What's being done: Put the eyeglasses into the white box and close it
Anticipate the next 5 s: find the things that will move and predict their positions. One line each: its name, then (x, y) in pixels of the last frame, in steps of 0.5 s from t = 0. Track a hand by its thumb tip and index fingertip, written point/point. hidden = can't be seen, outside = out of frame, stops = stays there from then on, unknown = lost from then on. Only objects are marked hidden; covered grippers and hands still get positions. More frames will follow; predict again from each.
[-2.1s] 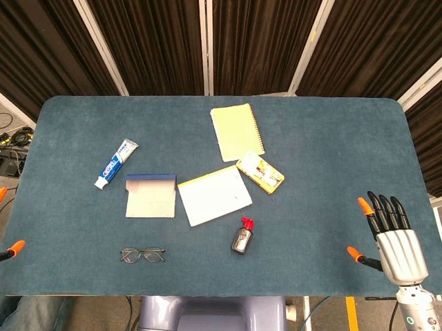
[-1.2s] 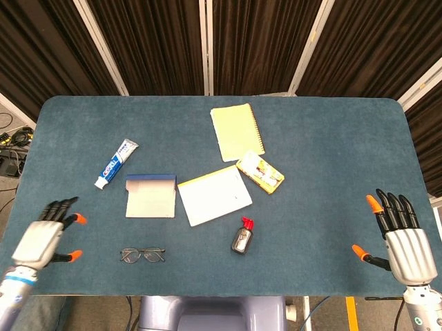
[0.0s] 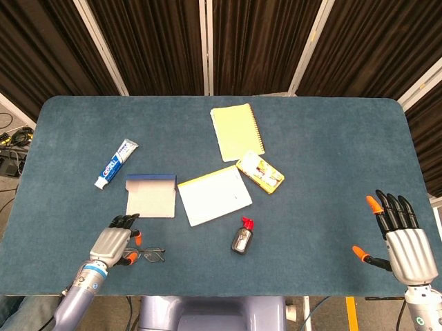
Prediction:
thin-framed eyeglasses: (143, 255) (143, 255) (143, 255) (143, 256) (141, 247) (139, 222) (143, 201) (148, 189) (151, 189) stops
left robot hand: (136, 254)/(139, 245) (139, 254)/(142, 248) (141, 254)/(143, 251) (142, 254)/(143, 252) (141, 246)/(142, 244) (139, 222)/(140, 220) (143, 201)/(144, 199) (148, 190)/(149, 184) (148, 189)/(152, 166) (148, 193)/(152, 153) (154, 189)/(159, 150)
right robot hand: (353, 247)/(367, 196) (354, 246)/(368, 196) (354, 246)/(367, 196) (354, 247)/(367, 196) (353, 247)/(367, 196) (352, 246)/(365, 196) (354, 243)/(366, 194) (357, 241)/(369, 192) (358, 240)/(371, 191) (359, 239)/(373, 190) (360, 238)/(375, 189)

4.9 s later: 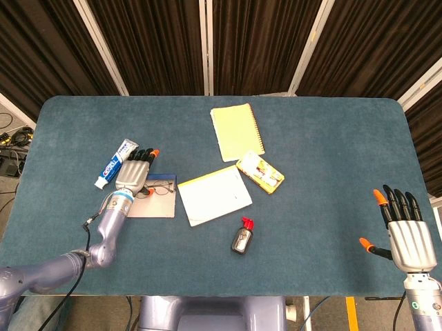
thin-framed eyeglasses: (153, 188) (153, 185) (152, 183) (152, 183) (152, 183) (152, 183) (152, 183) (152, 183) (152, 183) (152, 182) (153, 178)
left robot hand: (153, 190)/(158, 150) (155, 185)/(162, 146) (153, 181)/(162, 143) (151, 187)/(160, 148) (144, 208)/(155, 170) (148, 218)/(161, 182) (150, 220)/(162, 186) (152, 219)/(163, 185) (152, 219)/(162, 185) (152, 218)/(163, 185) (152, 211)/(163, 183)

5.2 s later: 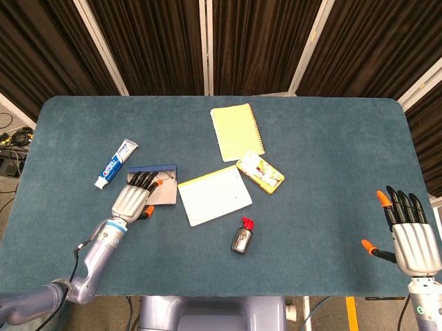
thin-framed eyeglasses: (153, 176) (154, 172) (154, 175) (153, 183) (149, 198) (152, 199) (157, 196) hidden hidden hidden hidden
blue glasses box with white lining: (152, 185) (153, 178) (153, 180) (152, 188) (147, 200) (151, 200) (157, 196) (157, 193) stops
left robot hand: (153, 206)/(162, 181) (150, 195)/(157, 175) (147, 196)/(151, 183) (143, 202)/(145, 197) (134, 212)/(137, 208) (139, 208)/(141, 204) (146, 201)/(148, 197) (151, 193)/(153, 188) (152, 192)/(156, 171) (152, 195)/(160, 156) (152, 204)/(162, 169)

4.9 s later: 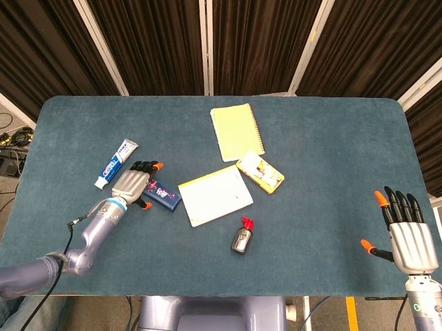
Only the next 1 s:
left robot hand: (151, 204)/(162, 165) (153, 203)/(160, 184) (148, 203)/(160, 165)

